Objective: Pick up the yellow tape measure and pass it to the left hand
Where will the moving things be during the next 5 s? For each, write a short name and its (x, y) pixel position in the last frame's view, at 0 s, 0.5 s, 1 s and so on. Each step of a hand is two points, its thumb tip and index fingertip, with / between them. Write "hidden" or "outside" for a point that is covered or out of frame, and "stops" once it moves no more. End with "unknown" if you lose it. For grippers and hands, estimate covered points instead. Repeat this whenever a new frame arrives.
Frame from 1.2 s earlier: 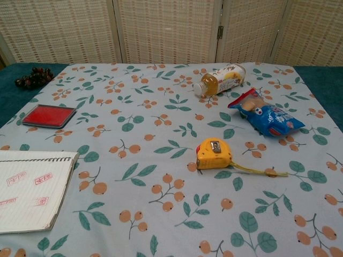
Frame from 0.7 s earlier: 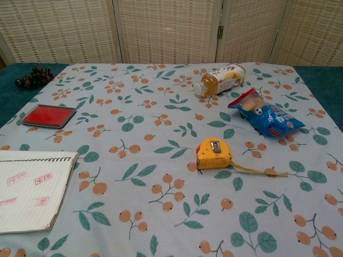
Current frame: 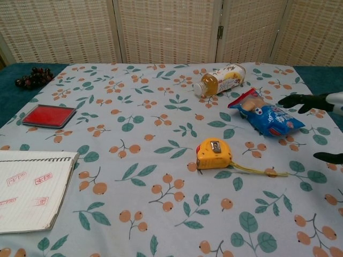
yellow tape measure: (213, 154) (213, 154) (213, 154) (211, 153) (193, 129) (157, 94) (137, 83) (135, 85) (136, 88) stops
right robot hand: (315, 155)/(279, 102) (252, 162)/(221, 120) (228, 165)/(202, 132) (219, 165)/(199, 140) (199, 142)/(184, 116) (159, 109)/(153, 78) (137, 98)/(134, 65) (135, 100)/(132, 67) (135, 102)/(133, 69) (137, 103)/(134, 71) (139, 102)/(137, 72)
left robot hand: outside outside outside outside (13, 25)/(24, 0) (78, 64)/(96, 5) (121, 84)/(139, 11) (126, 82)/(142, 14) (122, 80)/(139, 15) (121, 72)/(138, 34) (118, 62)/(128, 55)

